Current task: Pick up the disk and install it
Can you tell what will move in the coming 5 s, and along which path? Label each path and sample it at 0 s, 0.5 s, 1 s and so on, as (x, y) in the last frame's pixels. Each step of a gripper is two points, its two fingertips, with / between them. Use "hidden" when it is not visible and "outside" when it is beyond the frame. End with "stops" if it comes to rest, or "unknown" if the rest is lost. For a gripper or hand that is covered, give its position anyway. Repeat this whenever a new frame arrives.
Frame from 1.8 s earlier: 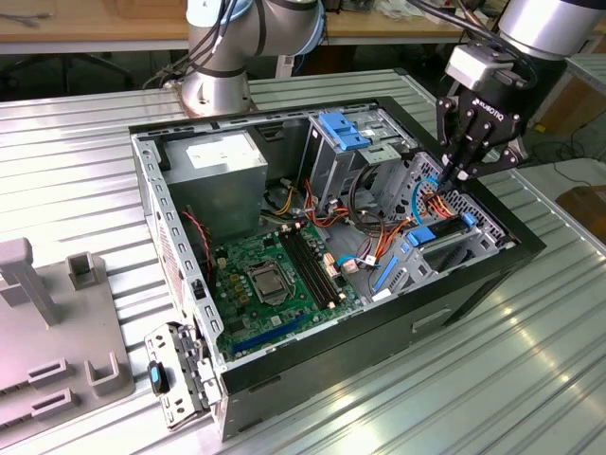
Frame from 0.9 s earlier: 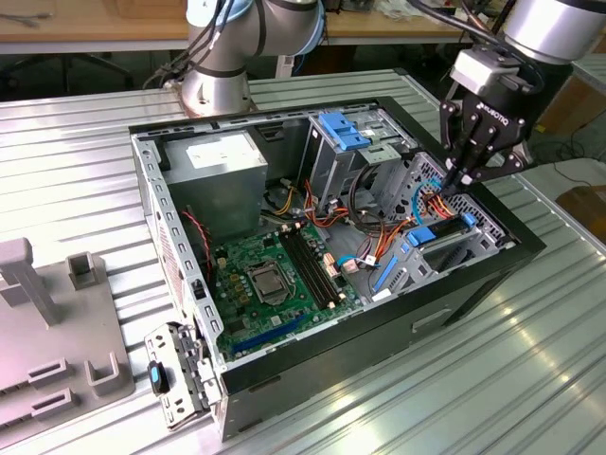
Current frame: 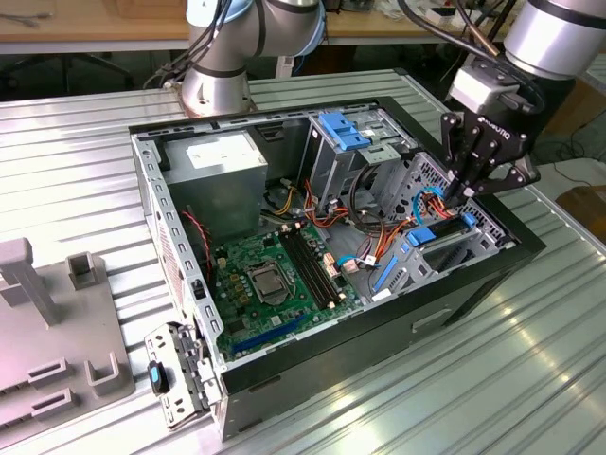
blue SATA cable connector: (448, 199) (446, 203) (446, 205) (446, 205) (446, 205) (446, 206) (445, 208) (444, 210) (443, 211) stops
gripper: (455, 197)/(459, 200) (453, 201)/(456, 204) (453, 203)/(457, 206) (453, 203)/(456, 206) (453, 203)/(456, 206) (454, 205)/(457, 209) (452, 207)/(455, 210) (451, 208)/(454, 211) stops

